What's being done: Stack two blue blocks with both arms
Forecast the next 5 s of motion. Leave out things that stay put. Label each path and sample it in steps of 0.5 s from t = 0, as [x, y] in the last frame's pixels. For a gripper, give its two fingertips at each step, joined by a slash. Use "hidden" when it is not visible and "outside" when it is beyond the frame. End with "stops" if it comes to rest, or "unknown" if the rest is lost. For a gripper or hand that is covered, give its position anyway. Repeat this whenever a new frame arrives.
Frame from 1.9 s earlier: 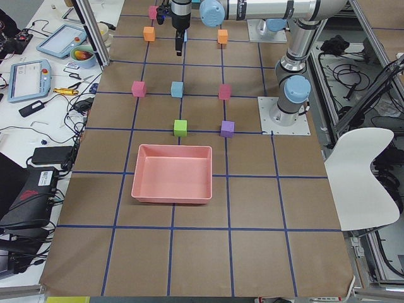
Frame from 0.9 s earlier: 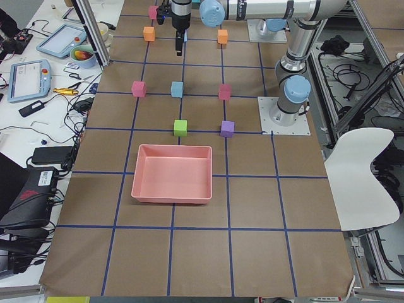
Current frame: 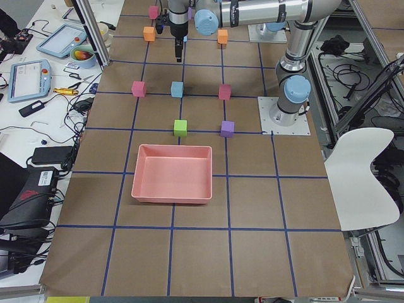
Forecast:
light blue block: [177, 89] [177, 89] [177, 89] [177, 89] [176, 90] [175, 90] [173, 89] [172, 88] [173, 84] [179, 74] [185, 64]
left gripper: [179, 62]/[179, 56] [177, 73]/[178, 66] [176, 85]/[177, 77] [175, 95]/[176, 87] [175, 94]/[176, 88] [174, 93]/[175, 87] [172, 93]/[174, 86] [171, 92]/[172, 86] [173, 88]/[174, 82] [179, 79]/[180, 72] [185, 69]/[186, 63]
right gripper: outside outside outside [181, 36]/[181, 30] [181, 38]/[182, 33] [186, 44]/[187, 39] [191, 50]/[192, 45] [196, 56]/[196, 51] [197, 58]/[197, 53] outside outside

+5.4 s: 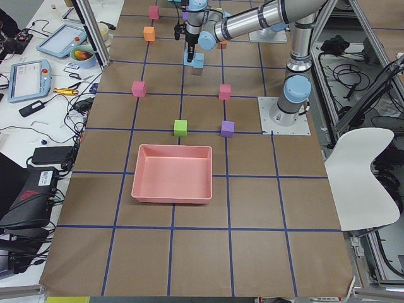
light blue block: [189, 57] [192, 55] [195, 53] stops
left gripper: [189, 62]/[190, 56] [193, 59]/[193, 53] [196, 57]/[196, 51] [199, 54]/[199, 49] [199, 56]/[199, 50] [199, 57]/[199, 51] [197, 56]/[197, 49] [193, 53]/[193, 46] [188, 52]/[189, 46] [184, 53]/[184, 46] [181, 53]/[182, 47]

